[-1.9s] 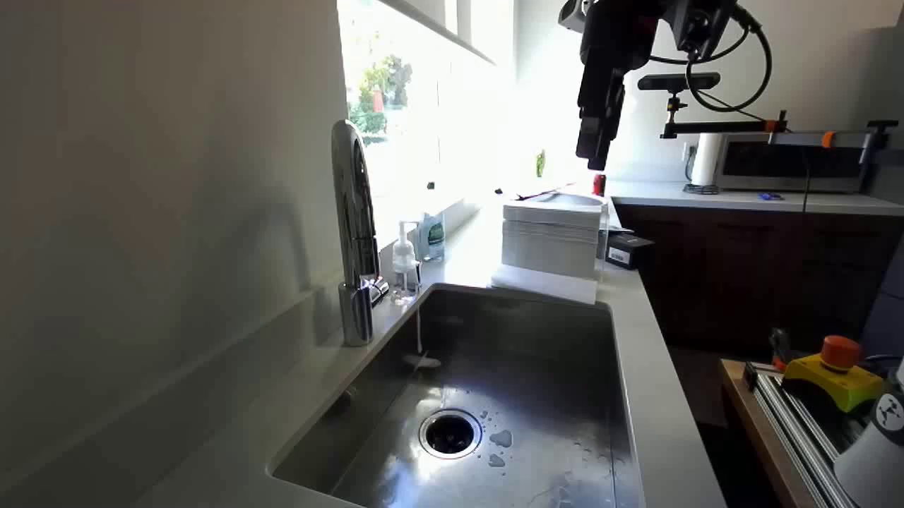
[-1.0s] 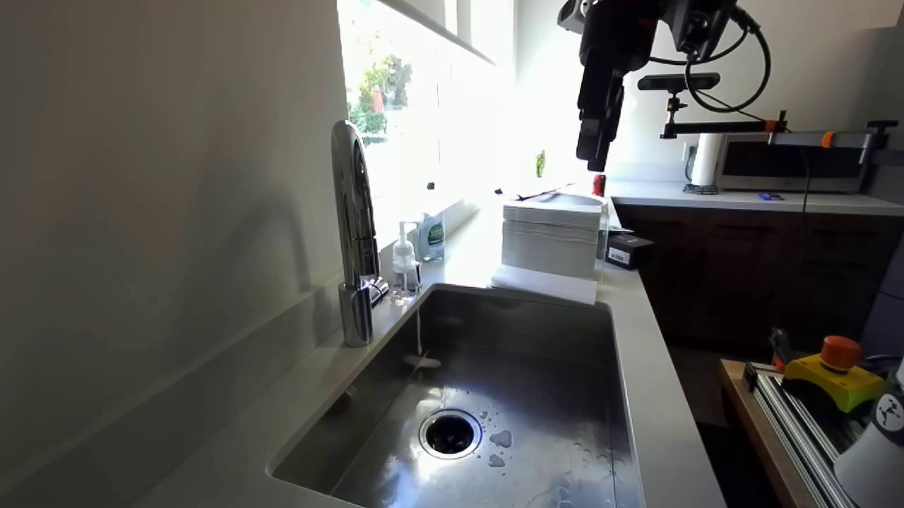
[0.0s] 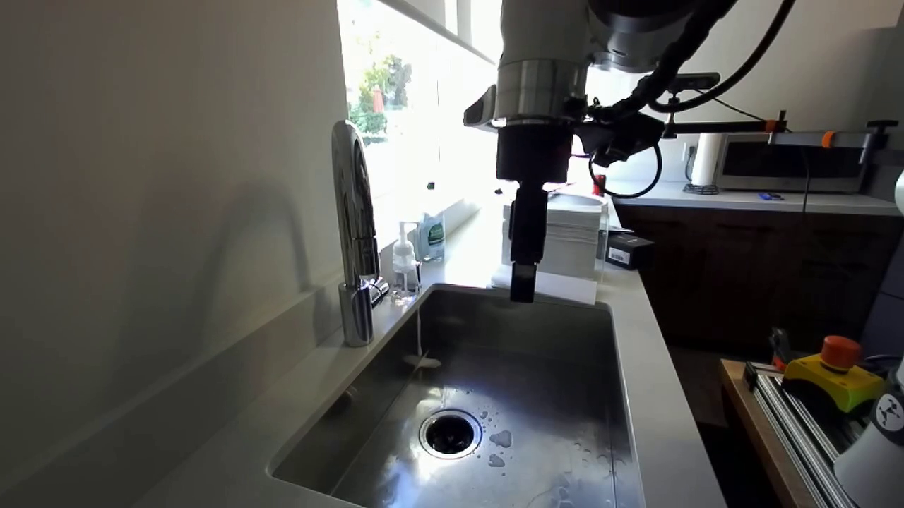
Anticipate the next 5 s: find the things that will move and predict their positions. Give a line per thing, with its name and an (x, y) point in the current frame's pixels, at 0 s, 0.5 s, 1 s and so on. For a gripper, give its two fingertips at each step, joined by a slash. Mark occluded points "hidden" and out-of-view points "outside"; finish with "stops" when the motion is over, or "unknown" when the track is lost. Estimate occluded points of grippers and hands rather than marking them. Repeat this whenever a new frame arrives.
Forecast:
gripper: (520, 282)/(522, 302) (519, 278)/(518, 296) (536, 255)/(524, 267) (583, 234)/(567, 247) (595, 228)/(577, 240) (601, 229)/(589, 244) (591, 239)/(583, 257) (580, 252)/(571, 270) (562, 260)/(550, 278) (553, 277)/(543, 292) (544, 285)/(541, 289)

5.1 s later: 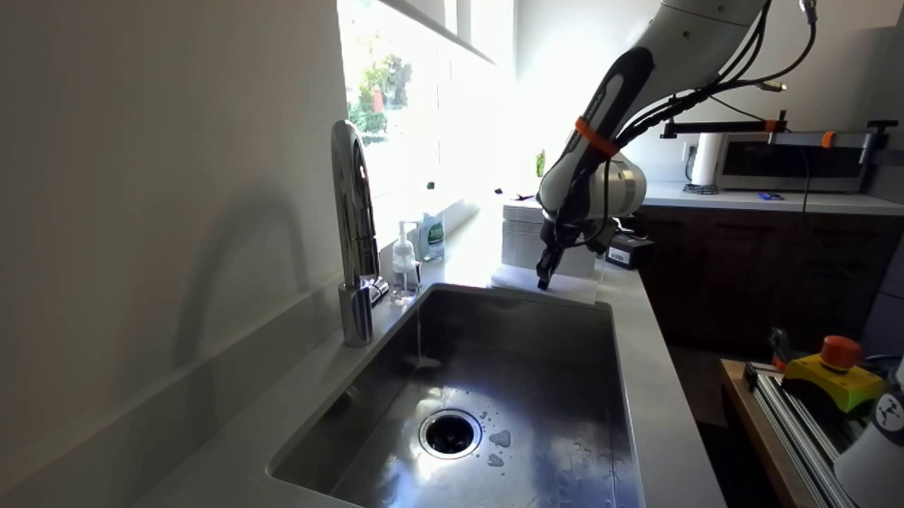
gripper: (542, 287)/(541, 288) (538, 283)/(538, 284) (547, 265)/(540, 276) (555, 260)/(543, 277) (553, 268)/(542, 286) (555, 272)/(544, 290) (555, 273)/(545, 291) (557, 274)/(547, 292) (554, 277)/(546, 290) stops

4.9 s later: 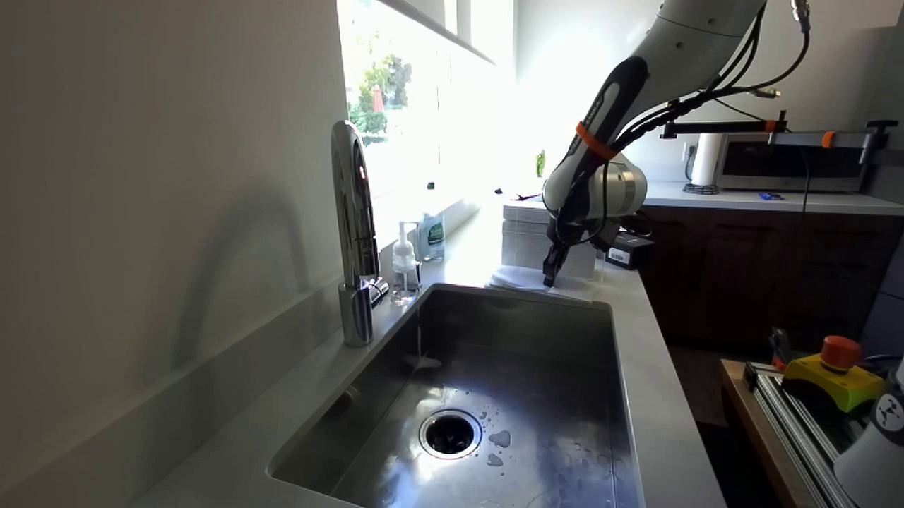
white paper towel: (542, 282) (541, 277) (540, 269) (538, 261) (534, 253) (529, 245) (526, 230) (517, 198) (499, 190) (493, 228) (488, 265)
gripper: (550, 280)/(547, 284) (548, 273)/(547, 275) (548, 259)/(548, 260) (545, 253)/(545, 253) (538, 238)/(538, 238) (534, 222)/(534, 222) (531, 202)/(530, 202) (526, 183)/(526, 184) (506, 188)/(506, 188) (490, 228)/(490, 229) (495, 263)/(495, 263)

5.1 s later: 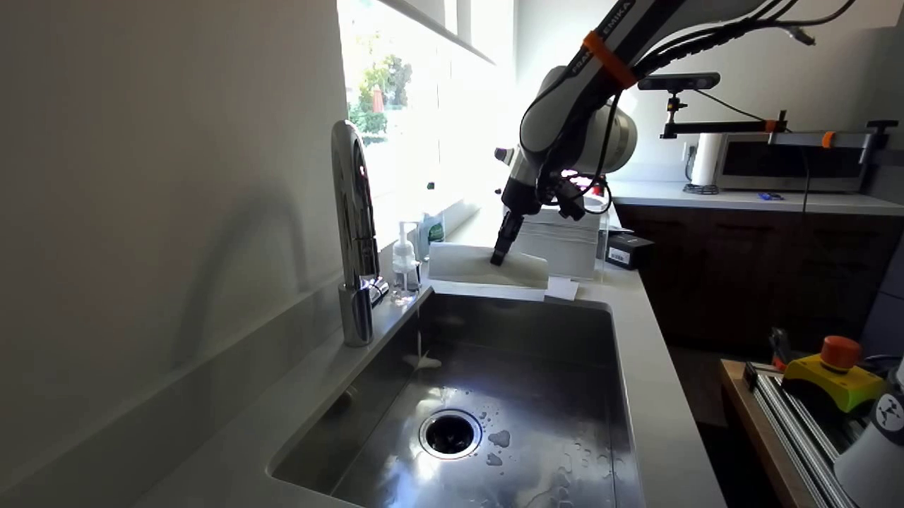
white paper towel: (487, 270) (480, 266) (469, 279) (459, 287) (449, 295) (442, 302) (446, 308) (448, 311) (449, 319) (448, 321) (455, 309)
gripper: (495, 263)/(495, 264) (487, 263)/(487, 264) (477, 275)/(476, 276) (470, 281)/(470, 281) (456, 295)/(456, 296) (452, 298)/(452, 299) (454, 304)/(454, 304) (455, 304)/(455, 305) (456, 311)/(456, 312) (452, 317)/(452, 317) (460, 308)/(460, 309)

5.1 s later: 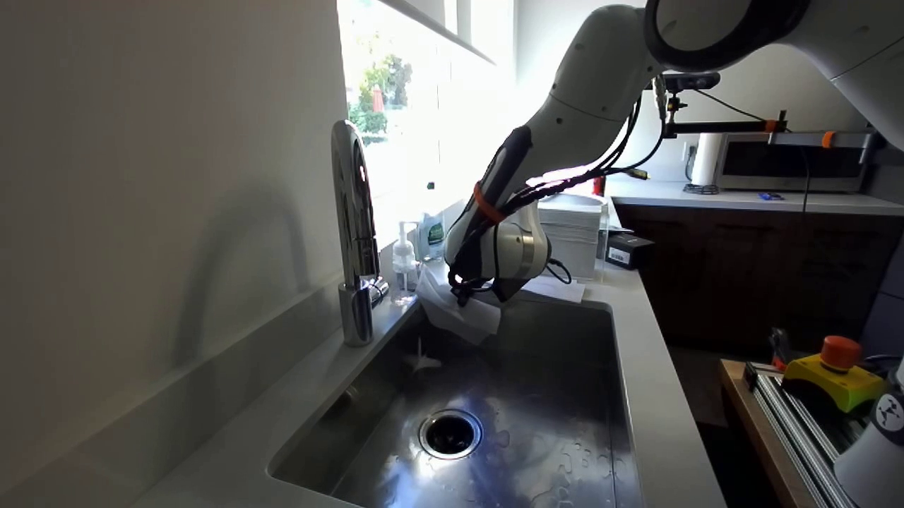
white paper towel: (456, 306) (449, 310) (440, 319) (442, 329) (448, 332) (453, 326) (454, 322) (447, 326) (447, 334) (448, 341) (446, 344)
gripper: (461, 303)/(461, 303) (452, 299)/(452, 299) (437, 310)/(437, 310) (441, 321)/(441, 321) (448, 326)/(447, 326) (456, 318)/(455, 318) (459, 314)/(458, 315) (446, 323)/(445, 323) (451, 332)/(450, 332) (448, 342)/(447, 342) (443, 349)/(442, 349)

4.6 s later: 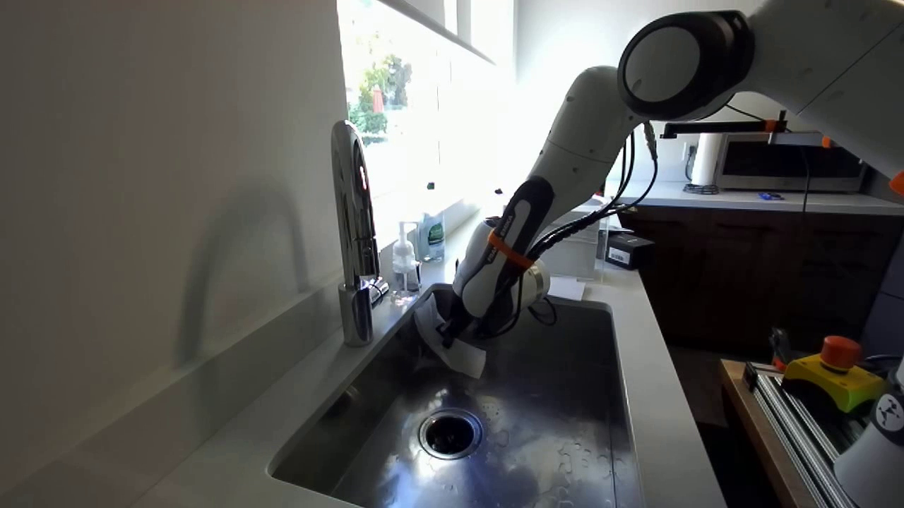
white paper towel: (448, 343) (445, 344) (443, 346) (441, 347) (438, 348) (439, 349) (438, 349) (434, 354) (431, 360) (430, 363) (436, 351)
gripper: (447, 344)/(447, 344) (442, 349)/(441, 349) (439, 351)/(439, 351) (429, 359)/(428, 360) (425, 358)/(425, 358) (429, 350)/(429, 351) (428, 354)/(428, 354) (424, 360)/(424, 360) (419, 368)/(418, 369) (416, 372)/(416, 372) (427, 349)/(427, 350)

